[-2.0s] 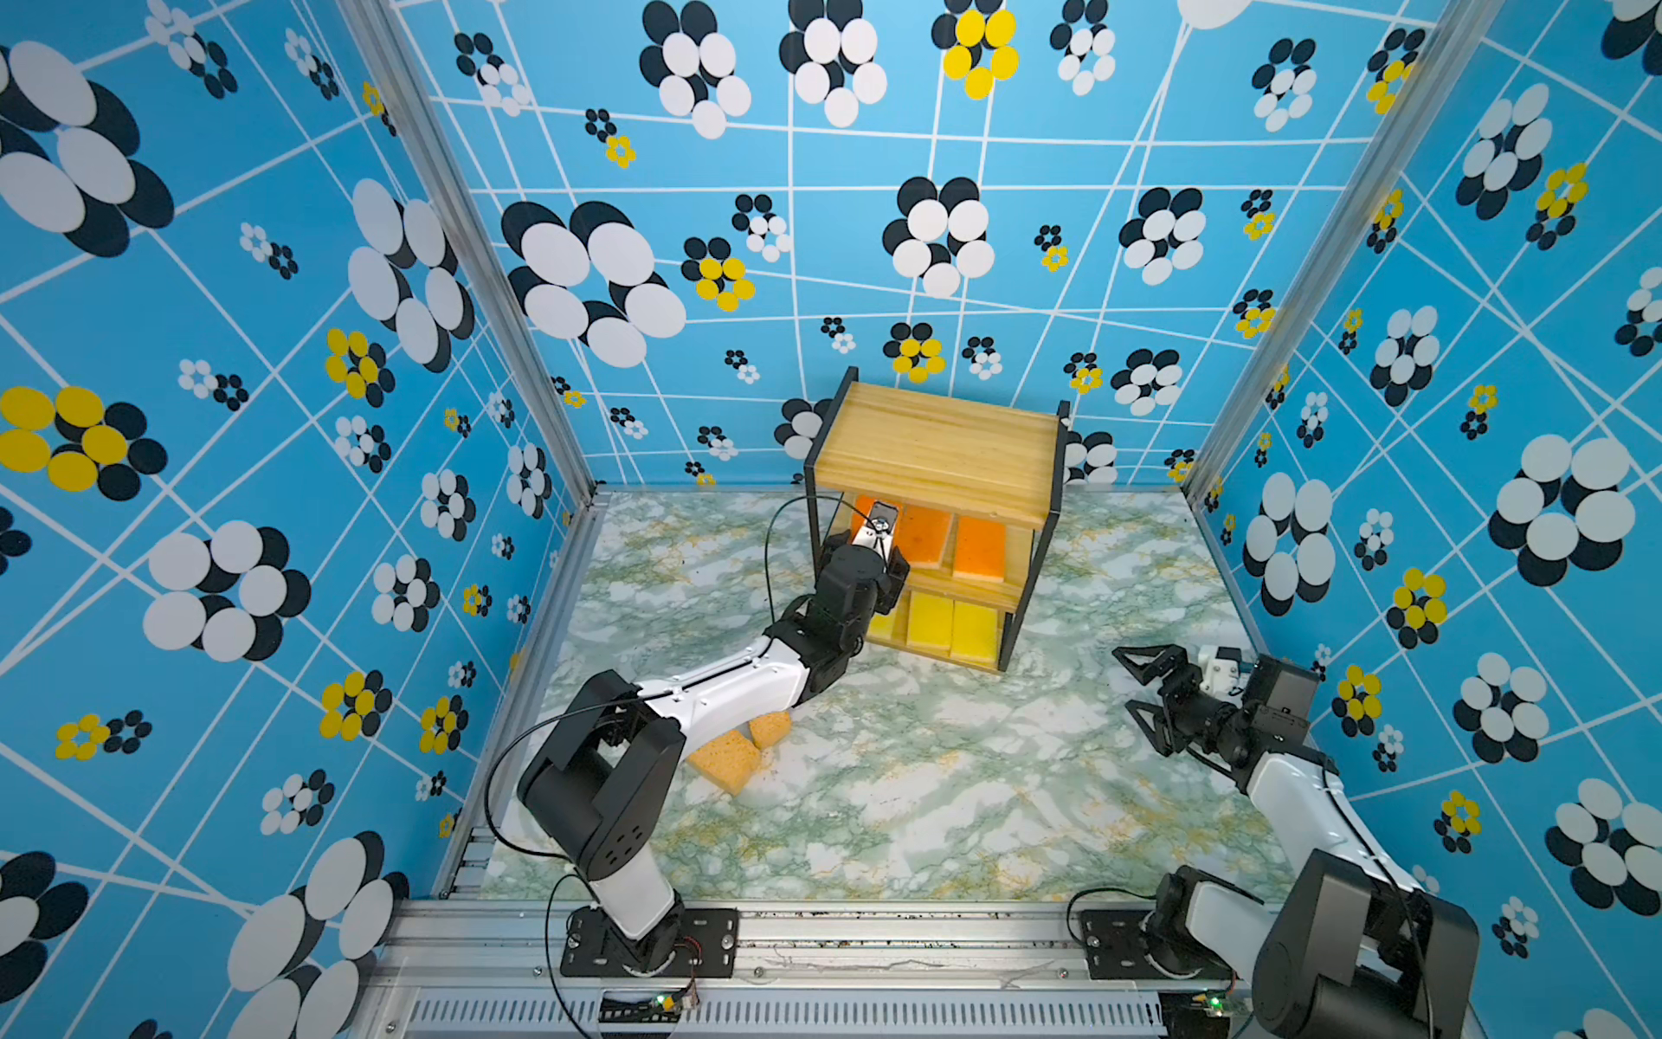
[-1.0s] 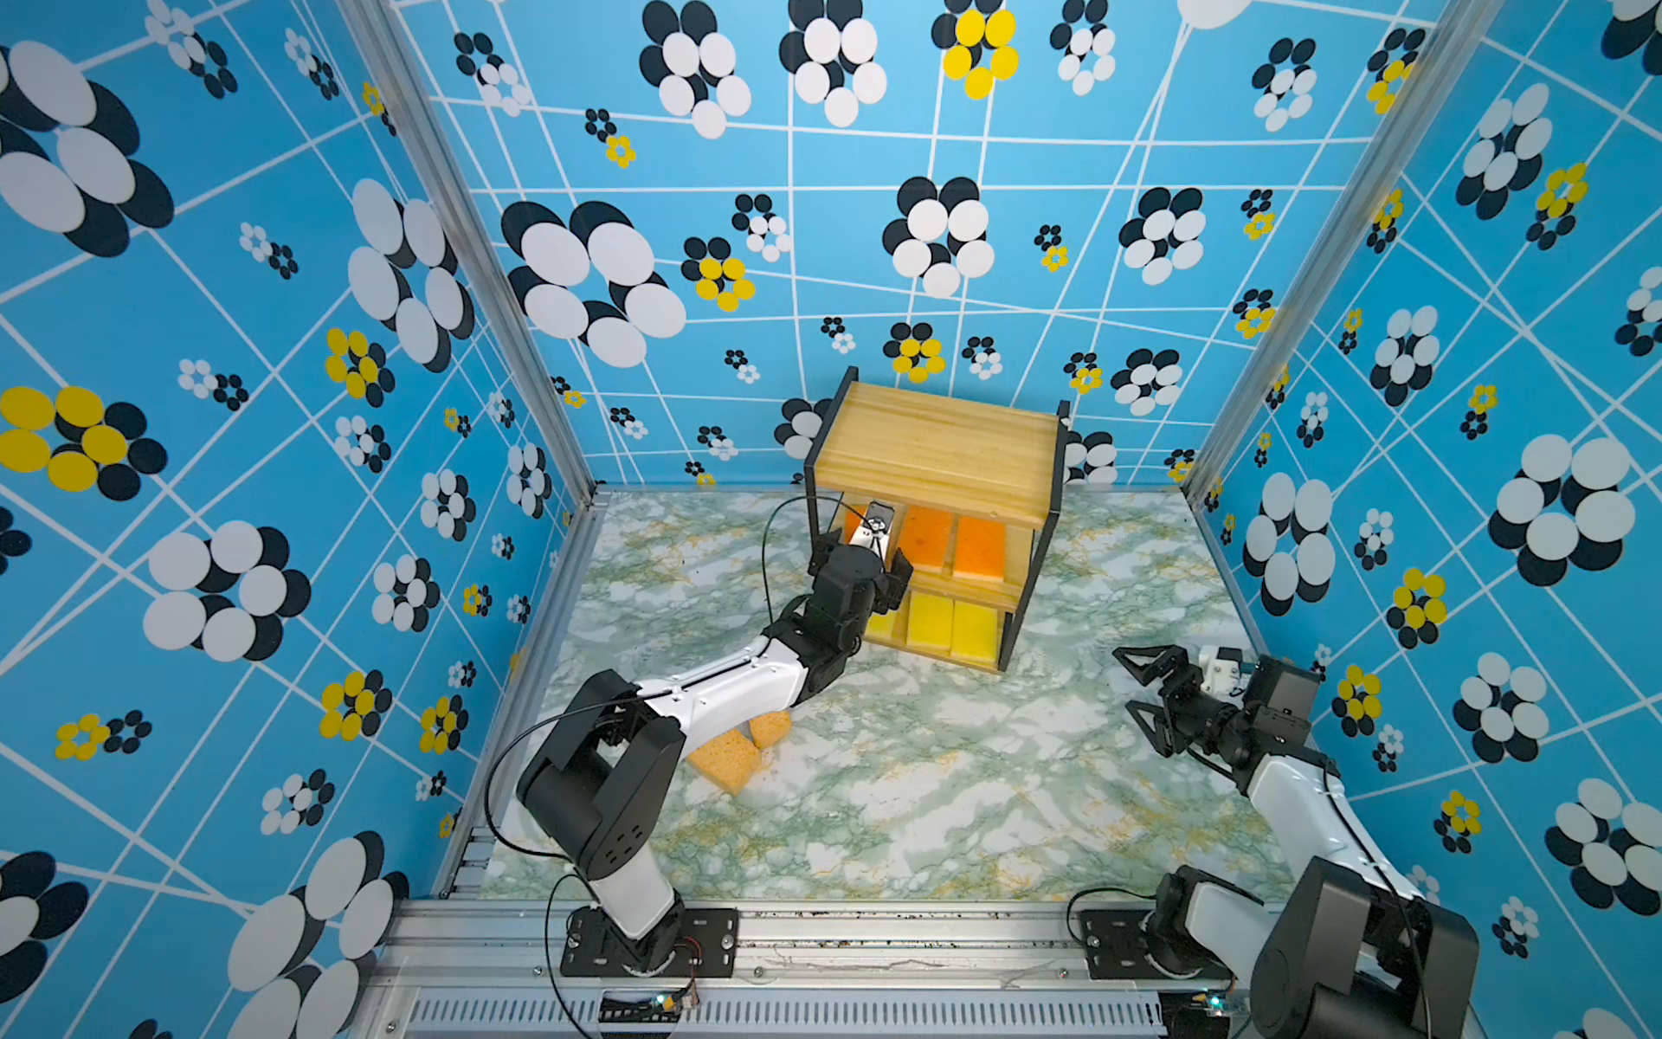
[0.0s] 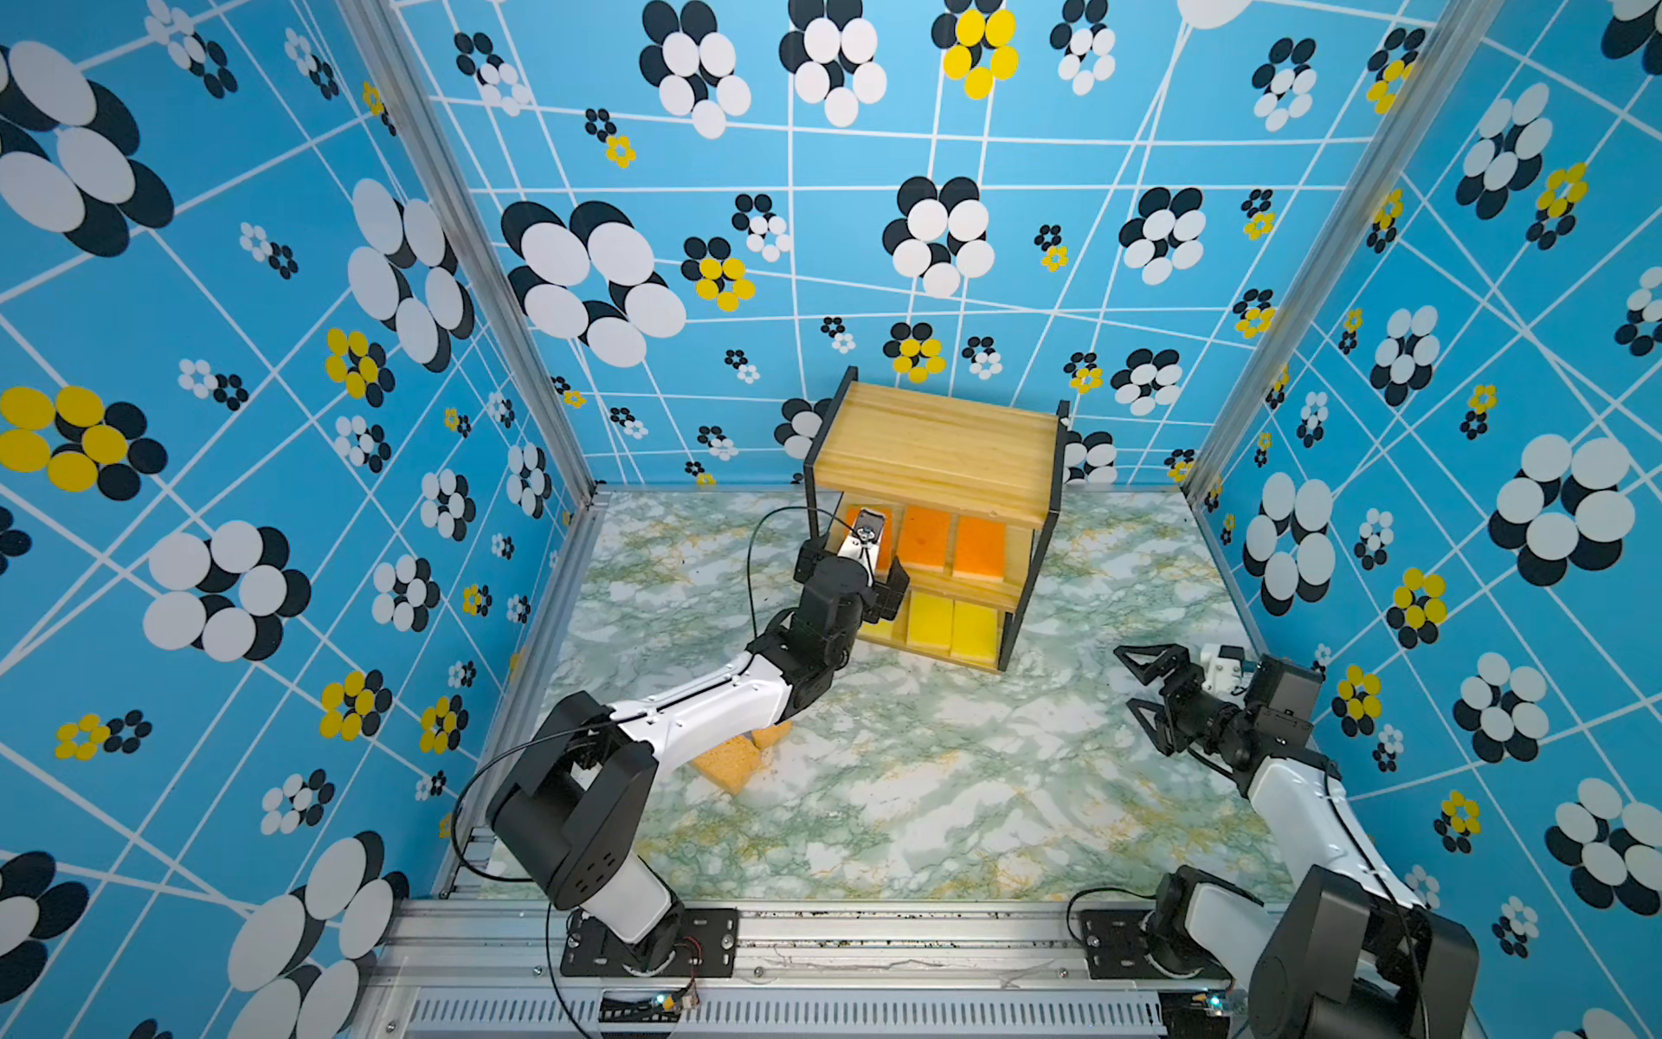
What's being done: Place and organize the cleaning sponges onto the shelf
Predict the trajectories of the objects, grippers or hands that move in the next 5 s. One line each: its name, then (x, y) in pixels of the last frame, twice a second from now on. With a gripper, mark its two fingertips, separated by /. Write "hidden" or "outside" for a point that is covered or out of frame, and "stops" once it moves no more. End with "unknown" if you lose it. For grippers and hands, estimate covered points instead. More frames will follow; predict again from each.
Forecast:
robot's left gripper: (829, 536)/(893, 559) (827, 550)/(893, 575) (789, 582)/(859, 599) (723, 646)/(797, 639) (715, 731)/(782, 706) (693, 793)/(753, 750) (700, 789)/(759, 747) (712, 786)/(769, 745) (708, 779)/(763, 739) stops
robot's right gripper: (1117, 650)/(1129, 701) (1116, 651)/(1128, 702) (1105, 654)/(1118, 701) (1047, 662)/(1072, 696) (966, 683)/(1005, 698) (944, 687)/(989, 695) stops

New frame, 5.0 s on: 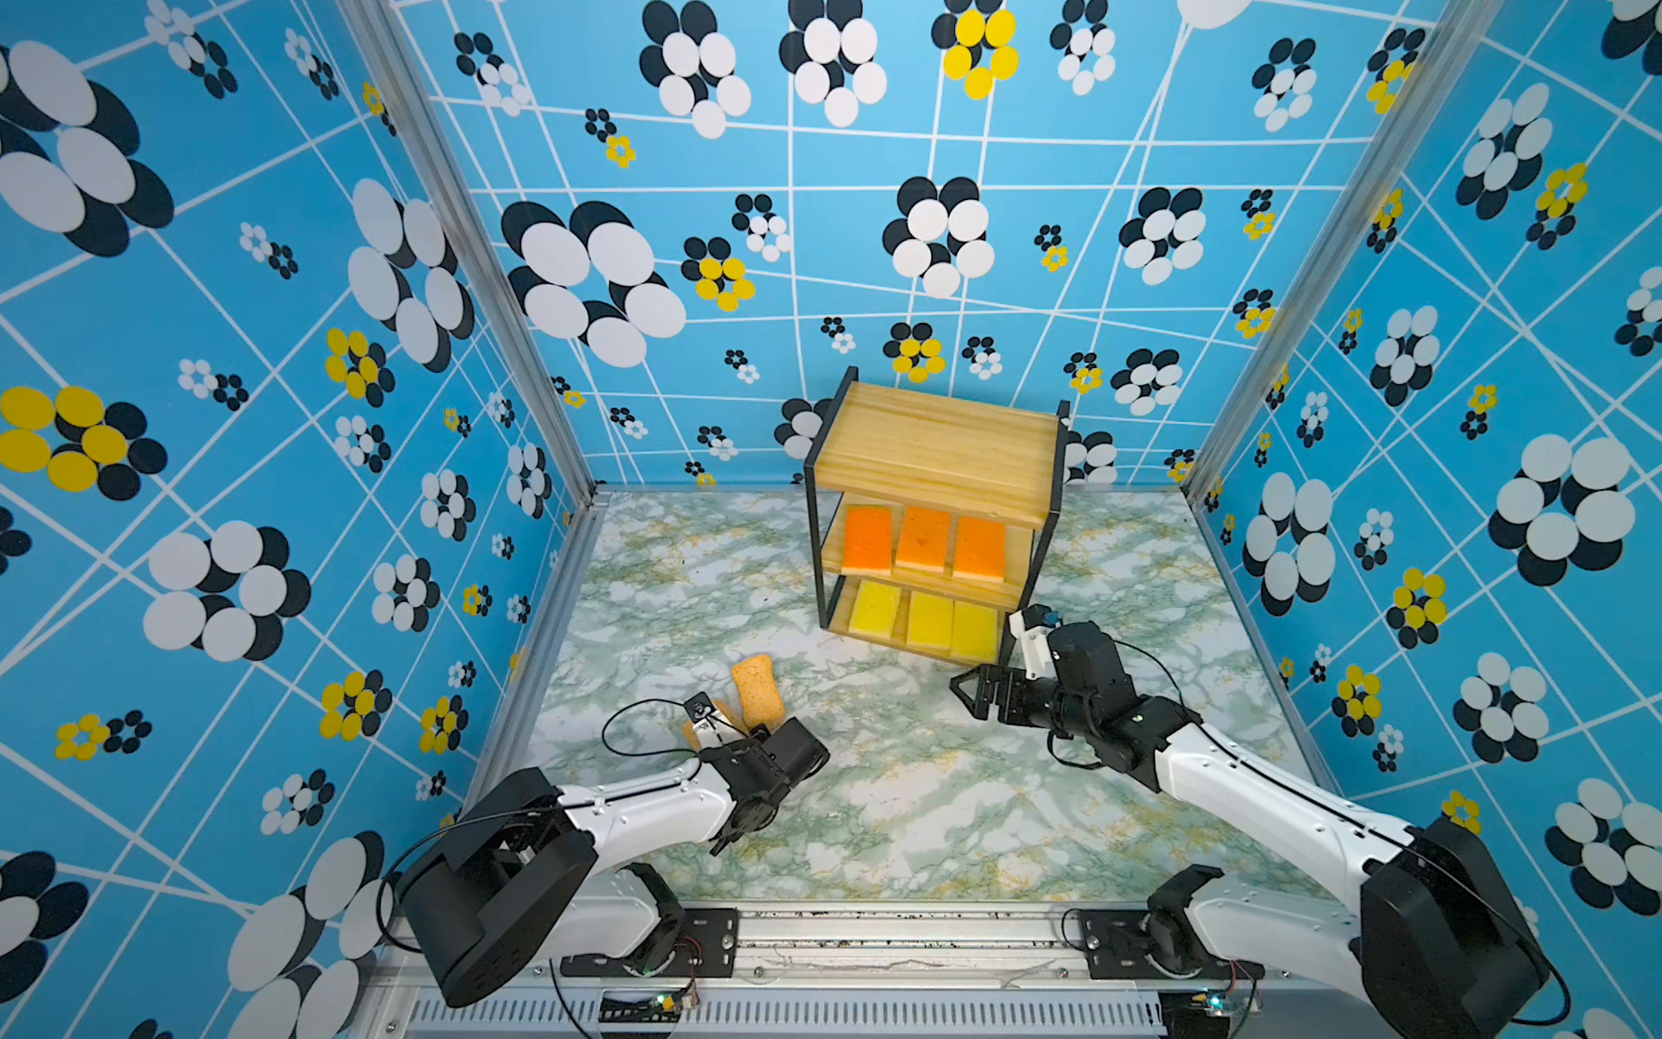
tan porous sponge: (712, 735) (712, 735) (714, 736) (735, 710) (812, 606) (931, 491) (1000, 438) (1016, 409) (1020, 401) (1023, 415) (1020, 424)
robot's left gripper: (711, 770)/(752, 742) (708, 768)/(750, 739) (711, 774)/(748, 749) (718, 756)/(759, 735) (783, 631)/(833, 629) (892, 510)/(944, 532) (952, 447)/(1002, 473) (974, 424)/(1024, 447) (975, 409)/(1026, 429) (977, 432)/(1026, 449) (975, 439)/(1025, 452)
robot's right gripper: (952, 684)/(1001, 690) (952, 684)/(1001, 690) (953, 683)/(1002, 690) (973, 673)/(1022, 684) (987, 679)/(1038, 693) (998, 680)/(1051, 695) (1008, 683)/(1061, 697) (1007, 697)/(1061, 712) (999, 699)/(1051, 712) stops

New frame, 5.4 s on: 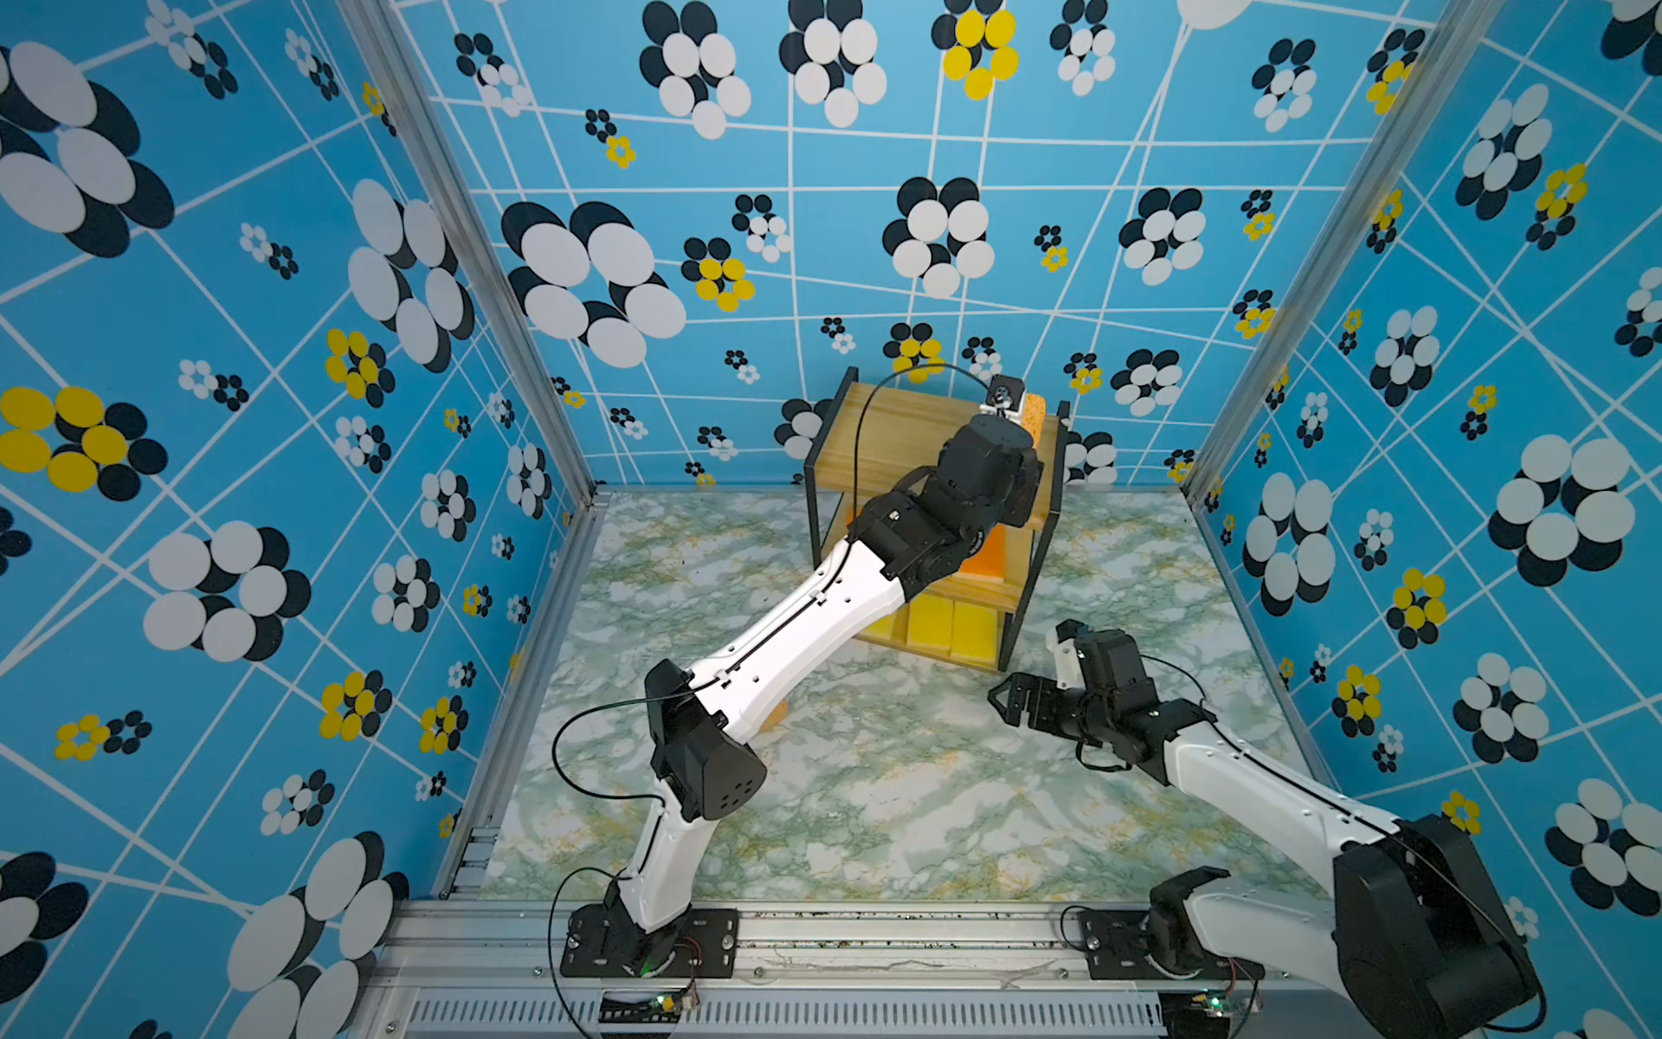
tan porous sponge: (1018, 431) (1028, 436) (1026, 444) (1023, 444) (1017, 445) (1011, 447) (991, 452) stops
robot's left gripper: (980, 450)/(1029, 462) (992, 457)/(1041, 471) (988, 463)/(1037, 476) (984, 462)/(1033, 475) (979, 461)/(1032, 475) (974, 461)/(1035, 477) (965, 462)/(1037, 480) (957, 465)/(1034, 485) (951, 466)/(1028, 485) (938, 467)/(1015, 485) (932, 469)/(1010, 487)

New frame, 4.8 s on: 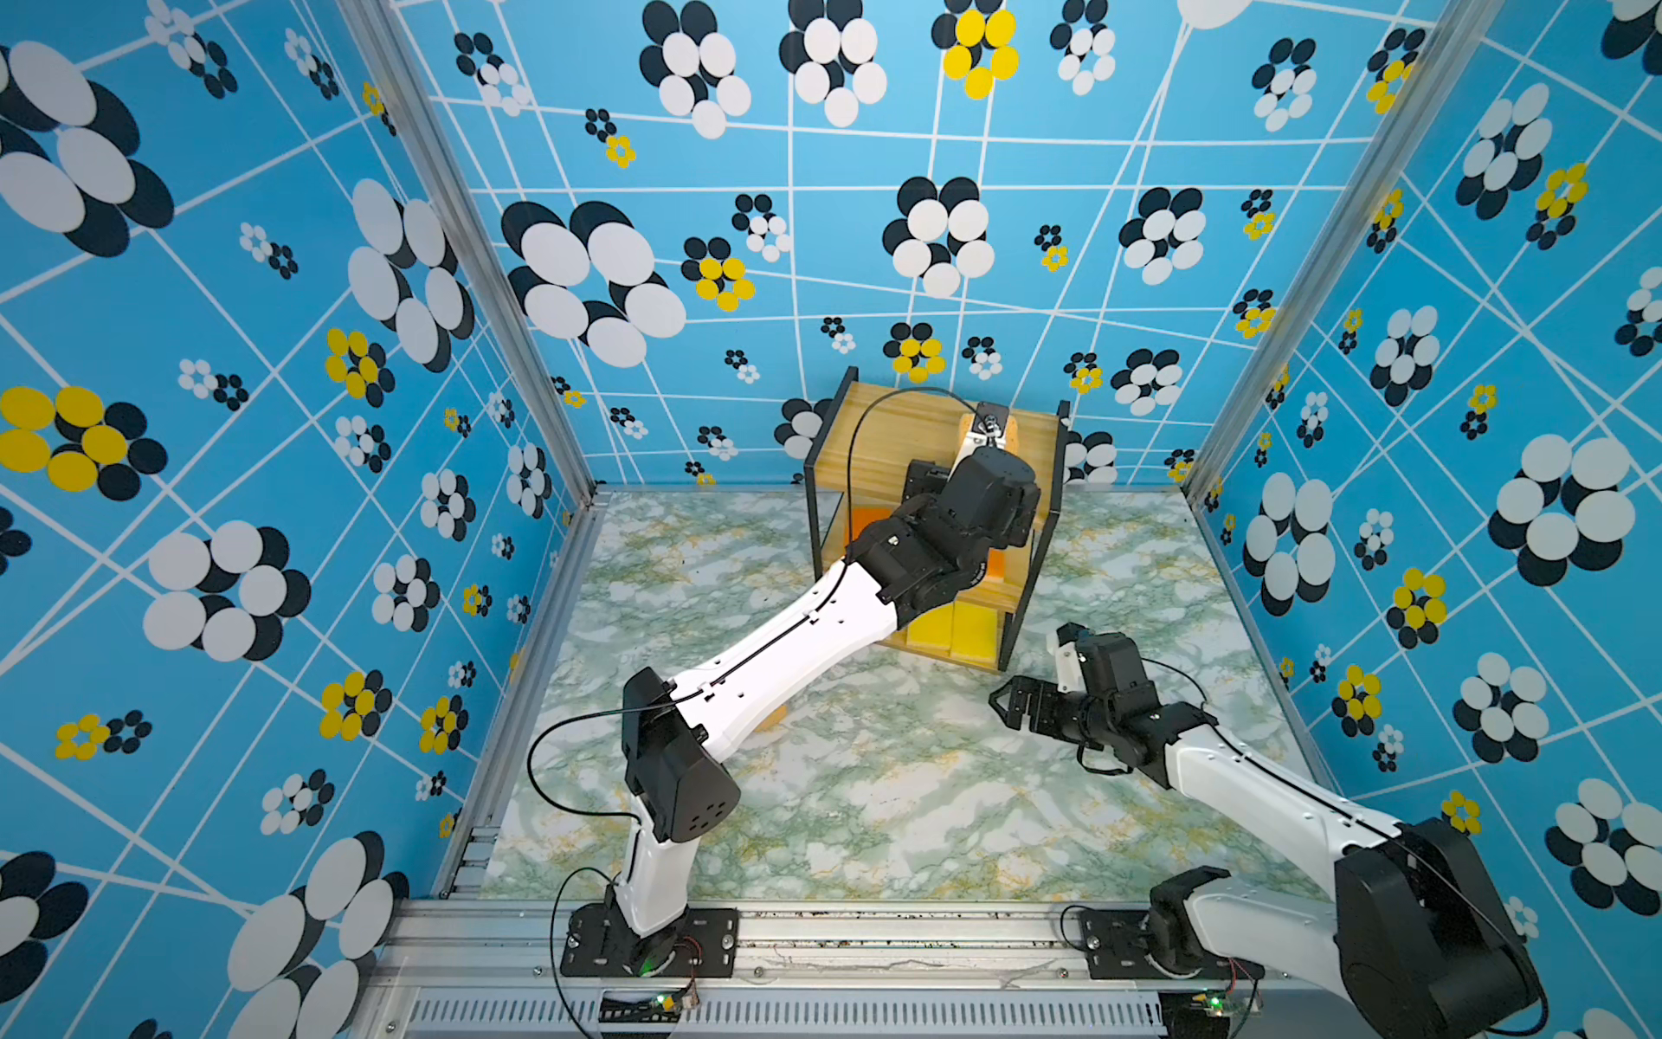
robot's left gripper: (935, 467)/(1013, 485) (933, 476)/(1012, 498) (876, 506)/(959, 523) (798, 628)/(873, 626) (757, 704)/(825, 688) (747, 724)/(812, 704) (753, 722)/(815, 700) (747, 734)/(808, 711) (743, 730)/(803, 707) (738, 717)/(798, 695) (742, 711)/(792, 692)

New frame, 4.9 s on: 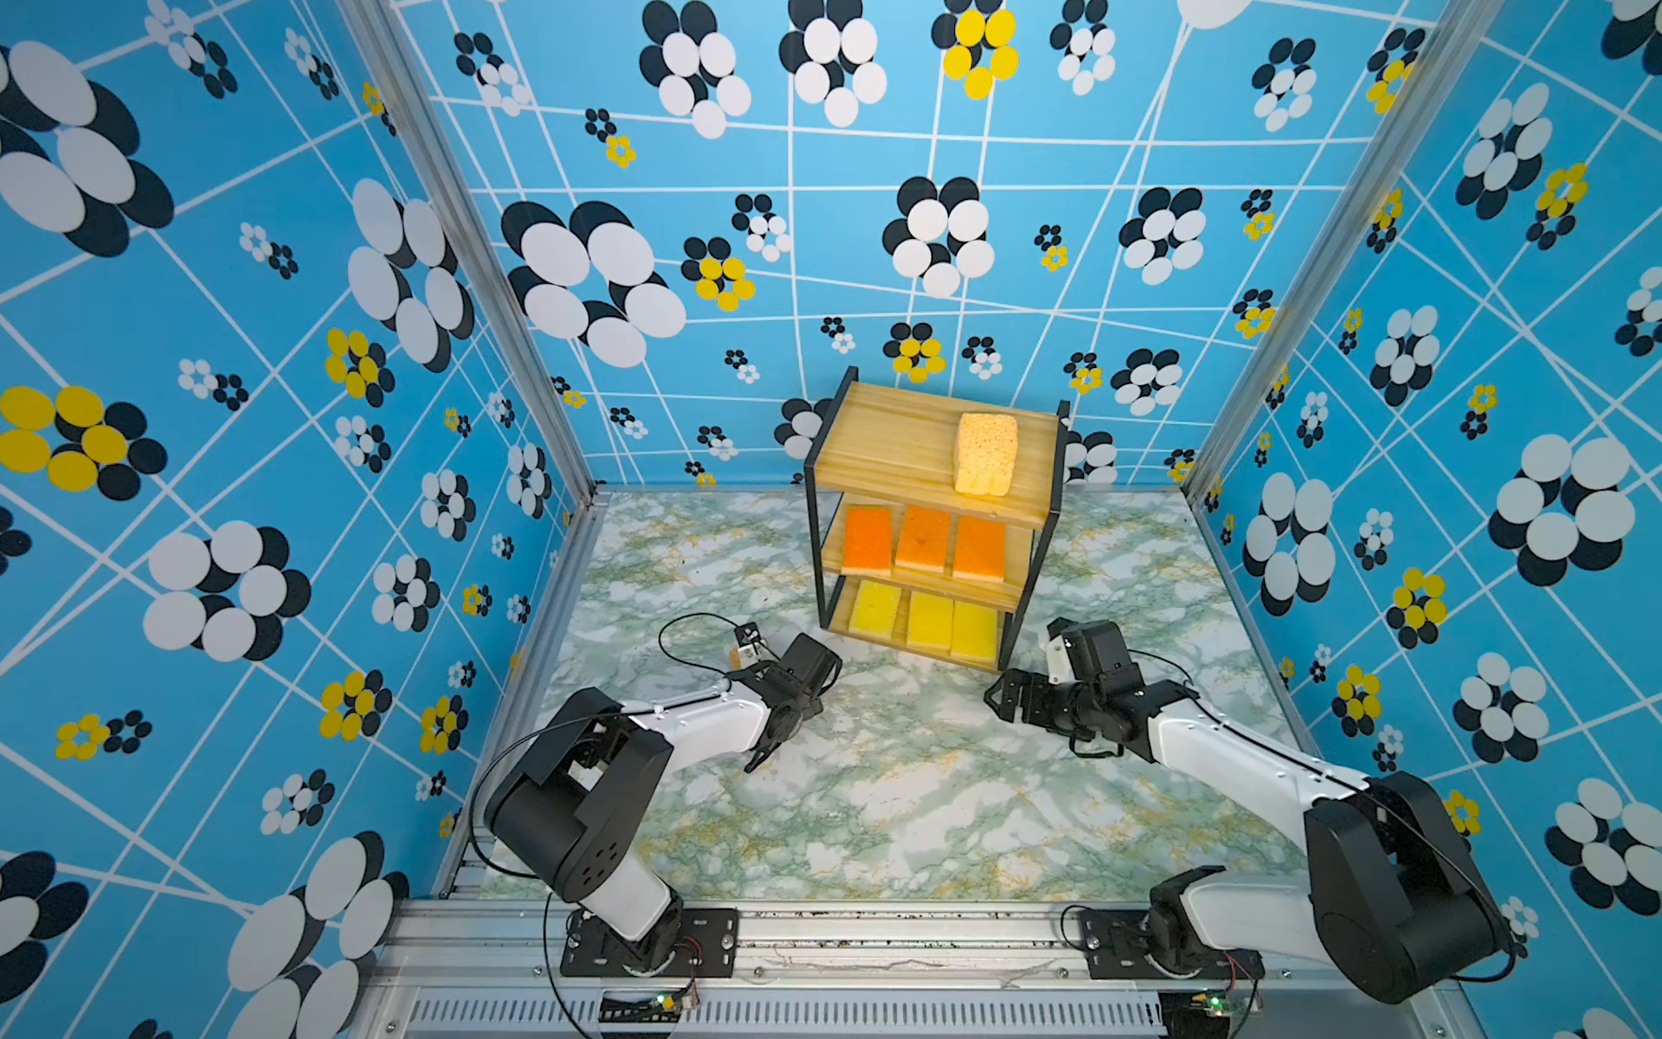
tan porous sponge: (753, 675) (753, 675) (753, 671) (754, 622) (767, 540) (823, 449) (901, 418) (917, 409) (912, 415) stops
robot's left gripper: (740, 712)/(793, 691) (748, 708)/(785, 693) (751, 706)/(782, 694) (755, 664)/(789, 655) (749, 588)/(787, 586) (805, 493)/(845, 501) (871, 458)/(910, 472) (894, 456)/(930, 469) (877, 446)/(912, 458) (876, 459)/(911, 470) (874, 459)/(913, 471)

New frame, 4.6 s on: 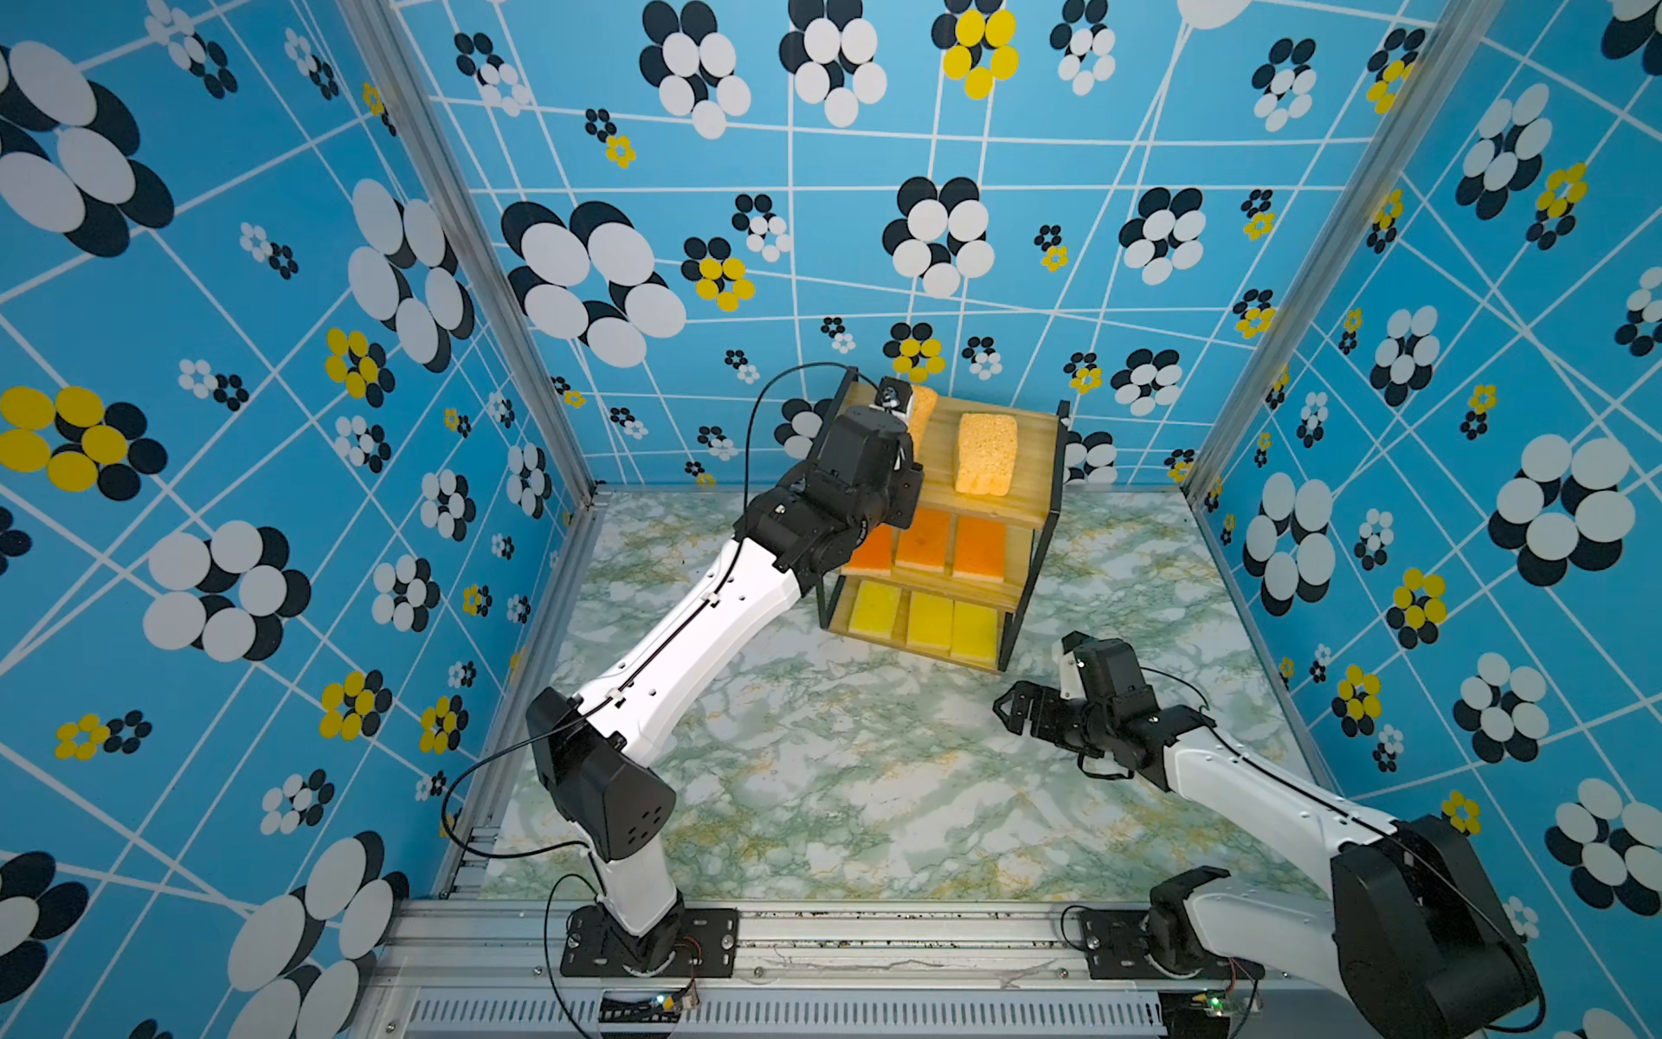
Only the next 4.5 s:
robot's left gripper: (876, 460)/(910, 470) (873, 459)/(915, 471) (871, 459)/(917, 472) (866, 458)/(922, 474) (855, 461)/(928, 483) (855, 462)/(932, 487) (798, 484)/(882, 509) (725, 532)/(807, 549) (695, 561)/(773, 577) (663, 595)/(738, 605)
robot's right gripper: (996, 706)/(1048, 723) (995, 706)/(1048, 723) (996, 706)/(1048, 723) (996, 706)/(1048, 723) (998, 707)/(1051, 724) (1004, 692)/(1060, 704) (1037, 650)/(1102, 654) (1076, 617)/(1142, 627) (1097, 594)/(1161, 608) (1094, 623)/(1157, 635)

